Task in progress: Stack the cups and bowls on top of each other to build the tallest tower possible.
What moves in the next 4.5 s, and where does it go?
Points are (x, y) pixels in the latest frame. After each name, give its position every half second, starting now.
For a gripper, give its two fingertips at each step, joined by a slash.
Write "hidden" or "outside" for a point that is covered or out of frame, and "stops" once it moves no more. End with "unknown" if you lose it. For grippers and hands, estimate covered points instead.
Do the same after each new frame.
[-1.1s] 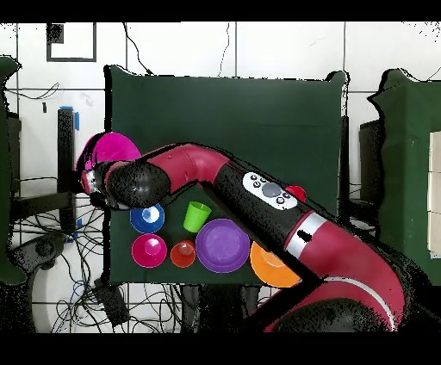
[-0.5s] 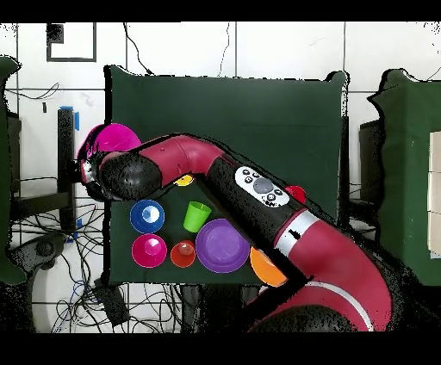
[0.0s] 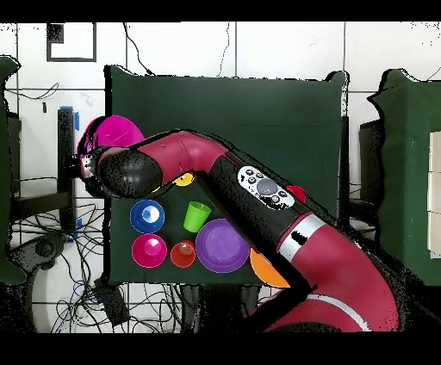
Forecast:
large pink bowl: (112, 149) (111, 145) (108, 139) (102, 140) (97, 137) (94, 132) (99, 130) (107, 137) (110, 144) (112, 147)
gripper: (91, 156)/(91, 156) (90, 151)/(90, 151) (89, 141)/(89, 141) (85, 138)/(85, 138) (86, 138)/(86, 138) (88, 129)/(88, 129) (102, 135)/(102, 135) (110, 142)/(110, 142) (117, 147)/(117, 147) (119, 147)/(119, 147)

